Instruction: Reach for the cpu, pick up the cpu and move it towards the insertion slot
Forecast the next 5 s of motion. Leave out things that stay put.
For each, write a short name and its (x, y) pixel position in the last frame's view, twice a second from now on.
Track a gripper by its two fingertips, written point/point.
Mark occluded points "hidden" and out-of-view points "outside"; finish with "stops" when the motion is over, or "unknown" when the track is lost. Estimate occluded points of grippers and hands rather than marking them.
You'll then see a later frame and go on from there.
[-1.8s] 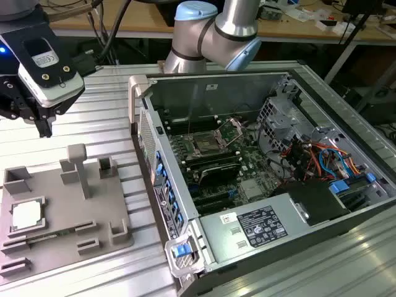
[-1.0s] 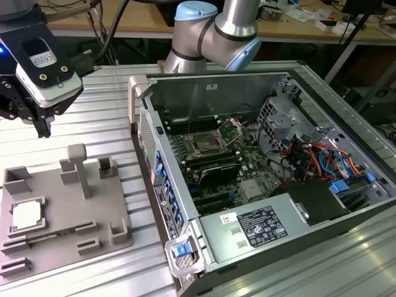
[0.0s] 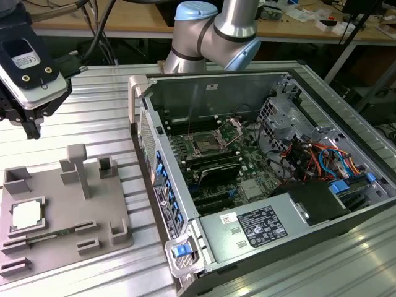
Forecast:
gripper: (36, 142)/(36, 142) (30, 143)/(30, 143) (30, 143)/(29, 143) (29, 143)/(28, 144) (25, 144)/(24, 144) (20, 145)/(17, 145) (21, 146)/(9, 147) (21, 149)/outside (14, 158)/outside (15, 157)/outside (16, 161)/outside

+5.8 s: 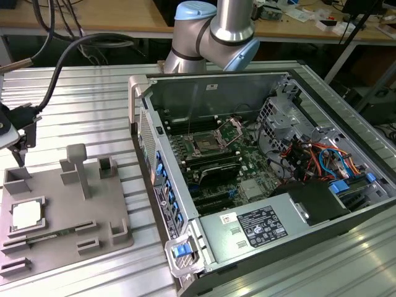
gripper: (22, 167)/outside (24, 172)/outside (26, 180)/outside (29, 190)/outside (31, 194)/outside (33, 197)/outside (35, 202)/(0, 209) stops

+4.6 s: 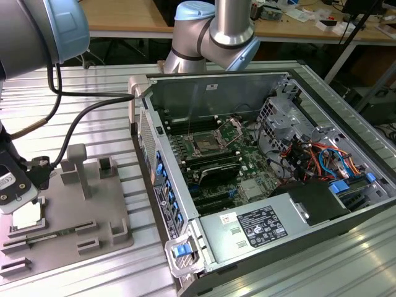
gripper: (36, 204)/(2, 211) (36, 204)/(2, 212) (37, 205)/(2, 212) (37, 205)/(3, 213) (37, 206)/(3, 213) (39, 208)/(5, 215) (40, 211)/(7, 218) (42, 212)/(9, 220) stops

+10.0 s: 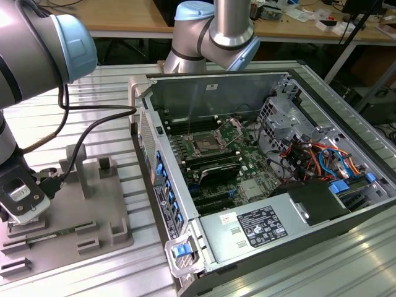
silver square CPU: (24, 211) (23, 210) (22, 209) (21, 208) (19, 206) (18, 205) (16, 204) (14, 202) (12, 200) stops
gripper: (41, 213)/(13, 220) (41, 213)/(13, 220) (41, 212)/(12, 220) (40, 211)/(11, 218) (39, 210)/(10, 217) (38, 209)/(9, 216) (37, 207)/(7, 214) (36, 205)/(5, 212) stops

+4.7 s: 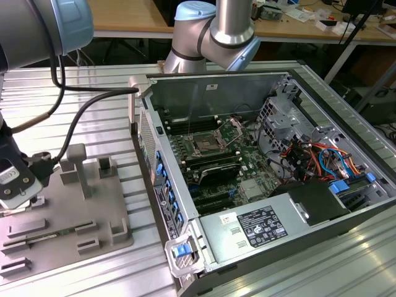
silver square CPU: (12, 199) (11, 197) (10, 194) (9, 191) (7, 187) (4, 183) (2, 178) hidden hidden hidden hidden
gripper: (35, 203)/(4, 211) (34, 202)/(3, 209) (32, 200)/(1, 207) (30, 196)/outside (27, 193)/outside (24, 189)/outside (21, 184)/outside (19, 181)/outside (7, 163)/outside outside outside

